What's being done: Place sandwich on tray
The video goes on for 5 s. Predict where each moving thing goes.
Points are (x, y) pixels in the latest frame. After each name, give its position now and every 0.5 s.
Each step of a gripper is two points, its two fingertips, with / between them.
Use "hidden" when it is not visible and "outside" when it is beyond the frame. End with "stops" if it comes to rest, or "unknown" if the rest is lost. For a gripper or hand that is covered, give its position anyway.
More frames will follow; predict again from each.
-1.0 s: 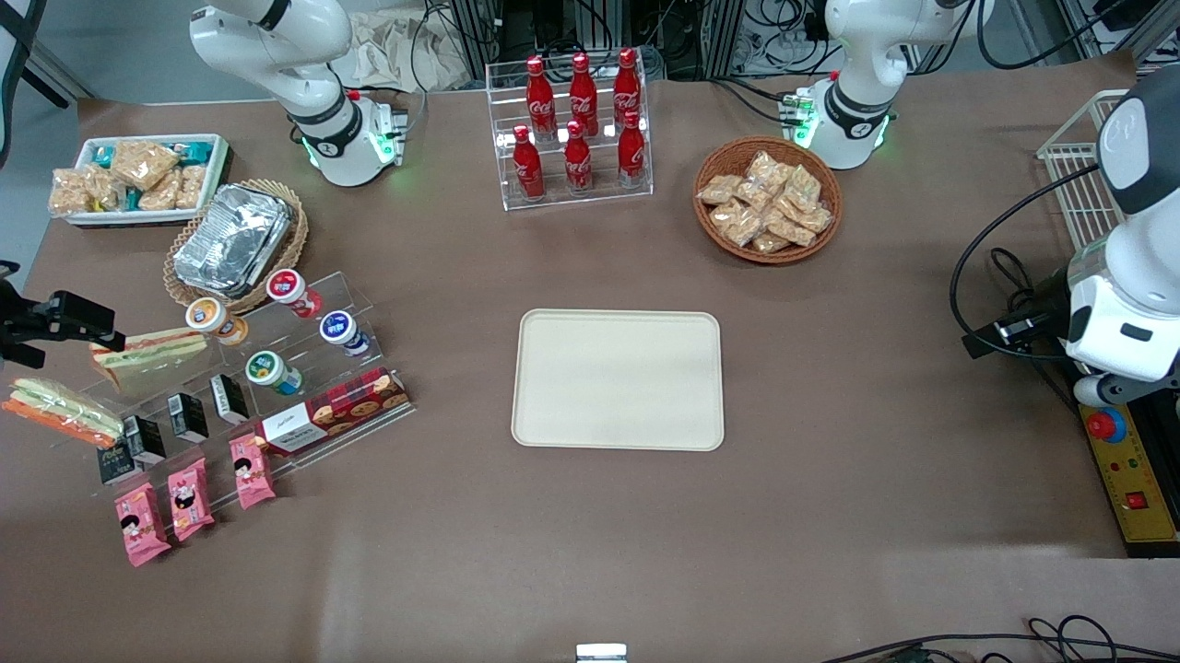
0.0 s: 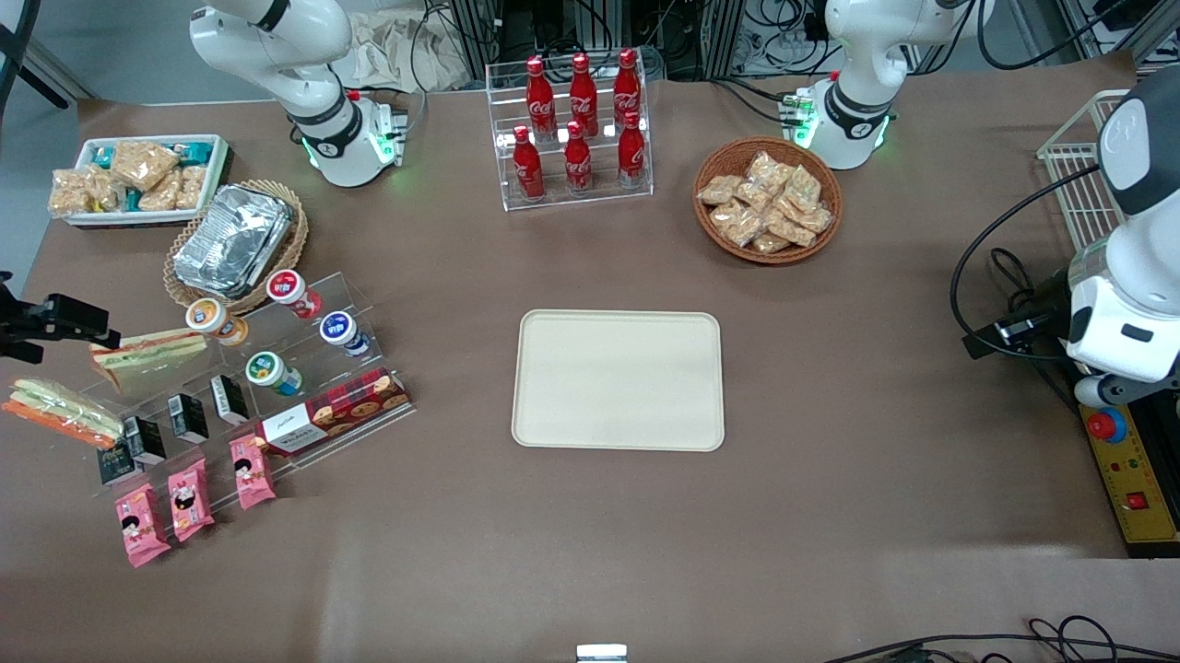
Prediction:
wrapped sandwich with orange and green filling: (63, 413) (63, 413) (63, 413) (63, 413) (63, 413) (63, 413) (63, 413) (63, 413) (64, 411) (24, 385) (116, 374)
gripper: (47, 355)/(117, 343) outside/(40, 320) outside/(18, 322) outside/(25, 352) outside/(37, 371) (10, 432)/(53, 382) (18, 431)/(58, 381) (34, 424)/(67, 383) (46, 413)/(62, 392) outside/(10, 366) (46, 369)/(62, 341)

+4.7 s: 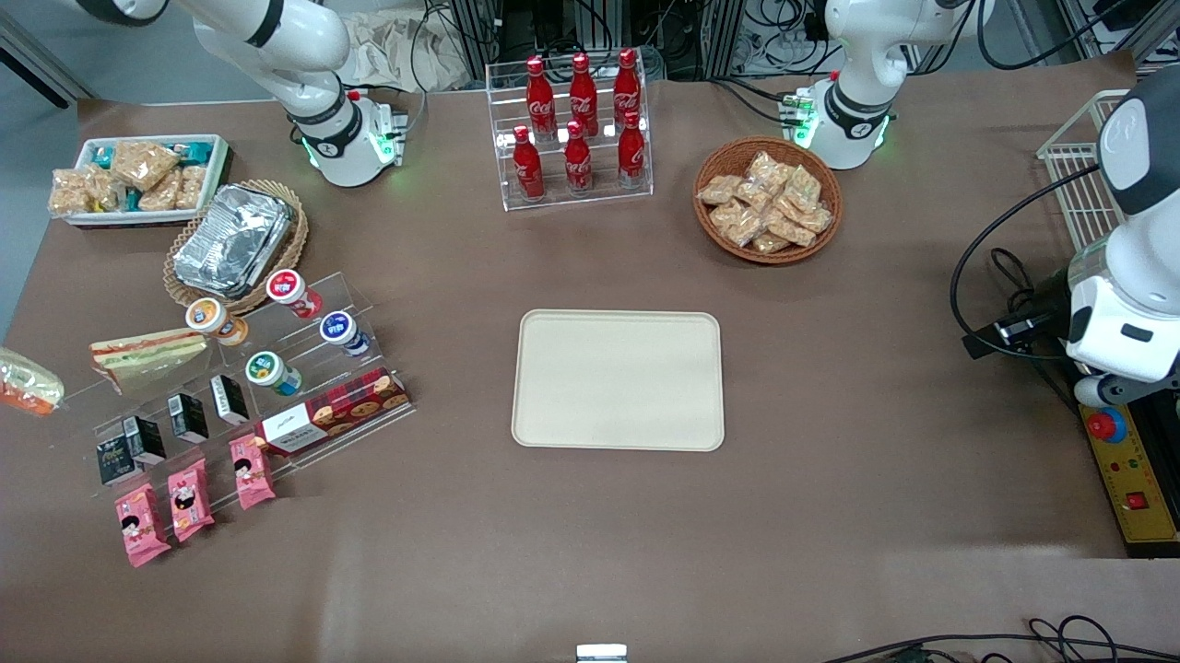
wrapped sandwich with orange and green filling: (9, 376) (176, 374) (343, 371) (460, 377) (515, 391) (570, 405) (591, 415) stops
gripper: outside (124, 366)/(134, 345) (297, 345)/(306, 329) (463, 387)/(468, 372) (554, 397)/(557, 383) (576, 402)/(578, 391) (575, 415)/(576, 406) (574, 426)/(581, 393) (563, 435)/(576, 385) (427, 429)/(459, 374) (274, 411)/(322, 359)

